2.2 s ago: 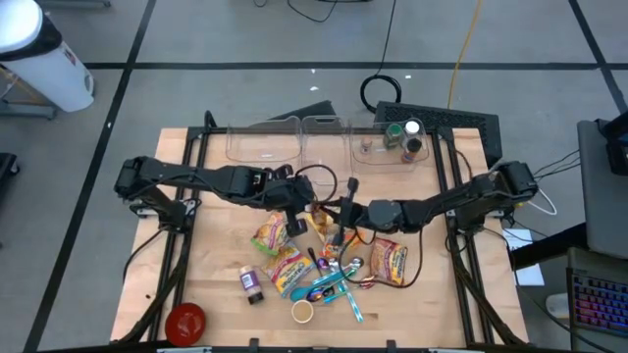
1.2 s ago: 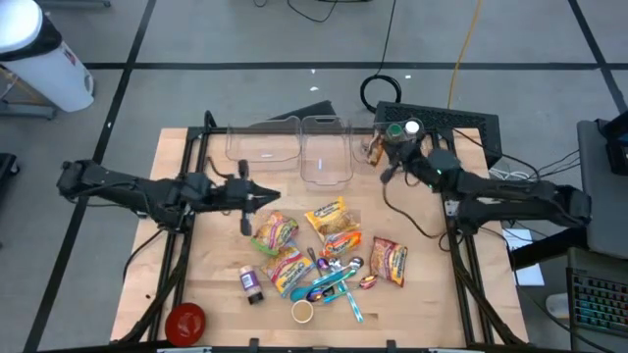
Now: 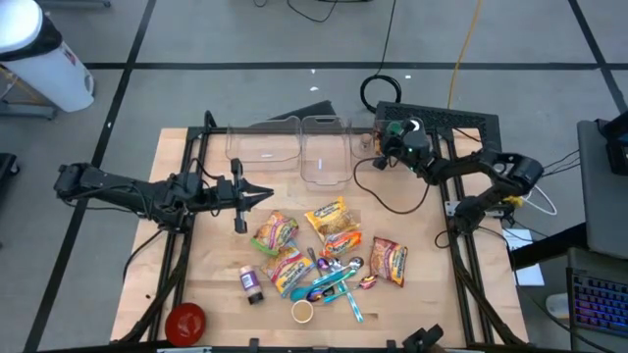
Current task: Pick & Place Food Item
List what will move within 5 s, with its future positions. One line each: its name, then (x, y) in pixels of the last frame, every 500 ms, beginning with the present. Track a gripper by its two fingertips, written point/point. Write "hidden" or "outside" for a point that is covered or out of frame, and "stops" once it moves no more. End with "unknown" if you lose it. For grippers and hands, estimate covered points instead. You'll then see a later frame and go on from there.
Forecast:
purple-label spice jar: (251, 284) (251, 284) (251, 284) (251, 284) hidden hidden hidden (256, 281) (280, 243) (297, 200) (311, 191)
robot's left gripper: (274, 189)/(274, 192) (274, 190)/(274, 193) (274, 190)/(274, 193) (274, 190)/(274, 193) (277, 220)/(275, 233) (257, 266)/(250, 283) (255, 273)/(245, 286) (254, 274)/(250, 285) (277, 234)/(276, 246) (308, 194)/(308, 206) (324, 193)/(323, 204)
robot's right gripper: (377, 132)/(377, 132) (374, 135)/(377, 132) (374, 139)/(381, 131) (372, 145)/(378, 137) (359, 169)/(363, 159) (358, 173)/(362, 162) (358, 172)/(362, 161) (358, 172)/(362, 161) (358, 172)/(362, 161) (359, 170)/(363, 159) (352, 180)/(357, 163)

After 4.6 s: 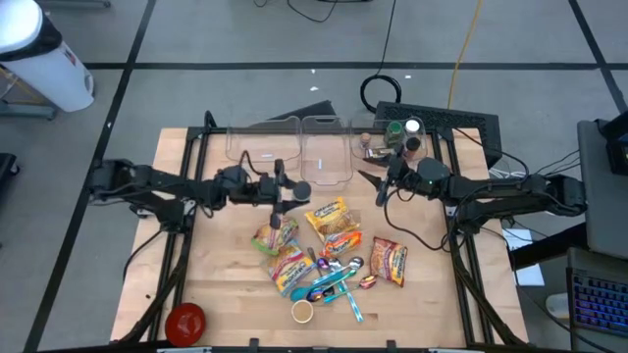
purple-label spice jar: (300, 192) (314, 191) (320, 189) (320, 190) (320, 190) (321, 190) (337, 182) (362, 142) (372, 137) (370, 142) (367, 145)
robot's left gripper: (311, 190)/(310, 201) (325, 190)/(324, 201) (326, 187)/(326, 198) (326, 187)/(326, 198) (326, 188)/(326, 198) (326, 187)/(326, 199) (317, 175)/(317, 197) stops
robot's right gripper: (358, 170)/(363, 159) (350, 182)/(354, 163) (335, 187)/(337, 165) (325, 197)/(325, 175) (319, 200)/(319, 179) (319, 197)/(319, 182) (339, 188)/(339, 173) (365, 136)/(371, 123) (372, 125)/(379, 116) (360, 136)/(366, 129) (358, 148)/(363, 140)

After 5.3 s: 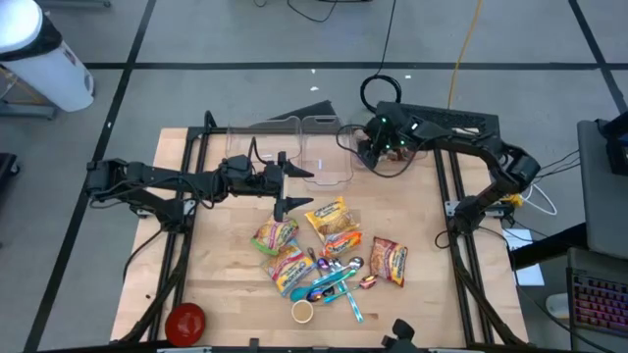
tan-topped spice jar: (302, 311) (302, 311) (302, 311) (302, 311) (302, 311) (302, 311) (302, 311) (304, 310) (303, 289) (303, 268) (310, 236)
robot's left gripper: (314, 175)/(314, 198) (314, 175)/(314, 198) (311, 205)/(306, 226) (287, 259)/(278, 280) (292, 279)/(284, 301) (300, 295)/(291, 318) (304, 300)/(295, 323) (311, 301)/(301, 325) (311, 304)/(302, 322) (312, 280)/(305, 302) (319, 218)/(319, 239)
robot's right gripper: (359, 152)/(364, 144) (359, 155)/(368, 141) (369, 161)/(374, 142) (369, 192)/(371, 168) (368, 194)/(369, 170) (369, 203)/(368, 178) (367, 208)/(365, 183) (364, 210)/(362, 184) (365, 210)/(362, 185) (364, 210)/(362, 186) (347, 239)/(343, 214)

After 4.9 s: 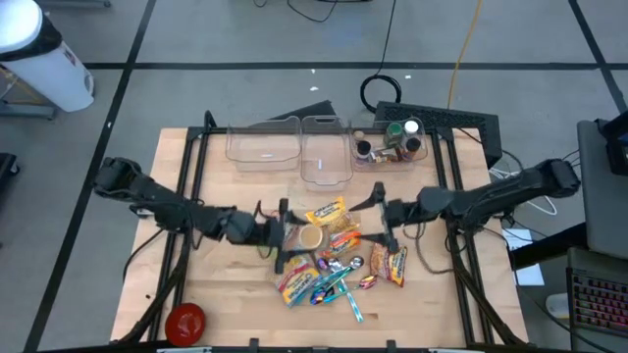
tan-topped spice jar: (309, 237) (313, 229) (322, 222) (335, 218) (346, 217) (356, 218) (343, 220) (335, 220) (335, 221) (336, 219) (340, 217)
robot's left gripper: (317, 226)/(317, 248) (321, 215)/(321, 237) (321, 214)/(321, 236) (311, 201)/(311, 227) (342, 207)/(340, 233) (345, 203)/(345, 229) (346, 210)/(344, 235) stops
robot's right gripper: (354, 236)/(349, 211) (322, 239)/(322, 214) (314, 237)/(315, 217) (337, 222)/(339, 203) (339, 223)/(340, 203) (338, 233)/(339, 213) (323, 234)/(325, 214) (327, 237)/(329, 211) (348, 226)/(350, 197) (335, 229)/(338, 199) (332, 225)/(334, 205)

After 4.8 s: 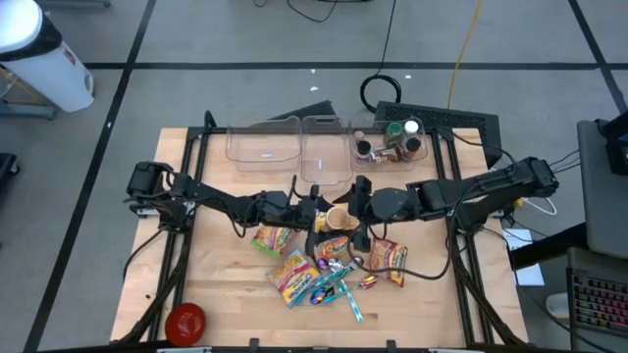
tan-topped spice jar: (338, 219) (342, 214) (357, 186) (371, 158) (385, 130) (382, 132) (379, 133) stops
robot's right gripper: (332, 229)/(334, 202) (337, 223)/(339, 202) (357, 184)/(365, 165) (367, 135)/(379, 124) (376, 130)/(388, 121) (369, 130)/(381, 122) (365, 132)/(379, 123) (372, 133)/(388, 120) (369, 229)/(366, 204) (369, 250)/(367, 224) (382, 255)/(387, 232)

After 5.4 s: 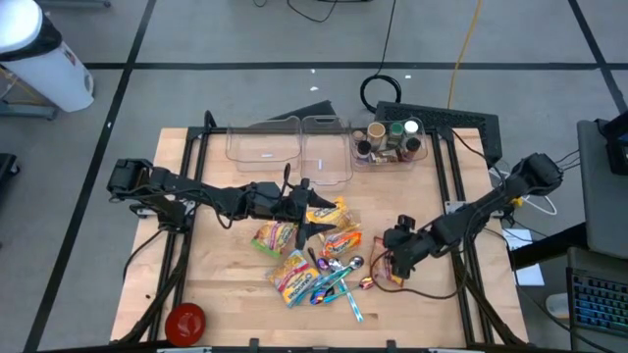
red ramen packet: (388, 261) (385, 252) (383, 243) (363, 205) (351, 195) (346, 195) (343, 192) (323, 169) (287, 140) (256, 140) (249, 146)
robot's left gripper: (336, 206)/(336, 225) (336, 206)/(336, 225) (337, 204)/(337, 224) (336, 194)/(338, 213) (334, 188)/(338, 207) (335, 190)/(337, 202) (336, 195)/(336, 196) (315, 171)/(315, 171) (276, 133)/(276, 133) (250, 140)/(250, 140) (245, 145)/(245, 145)
robot's right gripper: (385, 257)/(387, 242) (386, 251)/(387, 247) (387, 233)/(387, 233) (377, 192)/(377, 192) (357, 188)/(357, 188) (356, 189)/(356, 189) (359, 190)/(361, 188) (377, 201)/(387, 189) stops

